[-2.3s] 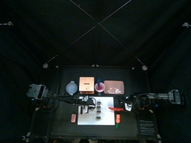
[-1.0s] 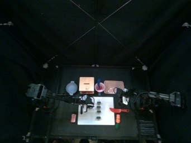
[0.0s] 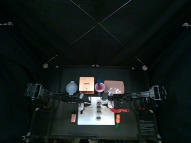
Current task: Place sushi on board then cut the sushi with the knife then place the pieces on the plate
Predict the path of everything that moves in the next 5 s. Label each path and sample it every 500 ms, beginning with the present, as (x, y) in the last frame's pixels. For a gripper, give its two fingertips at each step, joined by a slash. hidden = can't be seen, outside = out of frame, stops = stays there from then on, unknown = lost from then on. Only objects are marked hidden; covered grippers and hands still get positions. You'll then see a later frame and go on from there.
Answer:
dark green sushi piece: (99, 103) (99, 103) (99, 103) (100, 102) (107, 94) (109, 88) stops
right gripper: (102, 105)/(102, 101) (99, 105)/(99, 101) (98, 104)/(98, 101) (98, 103)/(99, 101) (106, 95)/(107, 93) (107, 88)/(109, 86) (107, 89)/(109, 86) (106, 92)/(108, 89) (102, 104)/(102, 100) (99, 109)/(99, 105) (98, 108)/(98, 105)

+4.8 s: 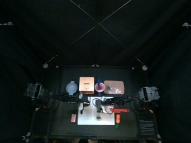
dark green sushi piece: (98, 107) (100, 107) (108, 94) (112, 88) (112, 88) (112, 88) (112, 88) (112, 88) (112, 88) hidden (112, 88)
dark green sushi piece: (99, 112) (99, 112) (99, 112) (99, 112) (99, 111) (100, 110) (100, 109) (101, 108) (101, 107) (110, 92) (114, 86)
right gripper: (98, 109)/(98, 105) (99, 108)/(99, 105) (107, 95)/(108, 93) (111, 89)/(112, 87) (110, 91)/(111, 89) (107, 95)/(108, 93) (105, 99)/(106, 97) (103, 103)/(103, 101) (100, 107)/(101, 105) (109, 93)/(110, 91) (113, 86)/(114, 84)

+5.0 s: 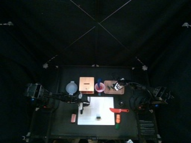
dark green sushi piece: (98, 118) (98, 118) (98, 118) (98, 118) (98, 118) (98, 118) (99, 116) (101, 111) (102, 107) (108, 98) (115, 88)
right gripper: (113, 86)/(114, 84) (114, 87)/(115, 85) (114, 88)/(116, 85) (109, 98)/(110, 95) (103, 110)/(103, 106) (100, 118)/(99, 114) (99, 118)/(98, 114) (100, 113)/(100, 110) (101, 108)/(101, 106) (107, 99)/(107, 96) (114, 89)/(115, 87)

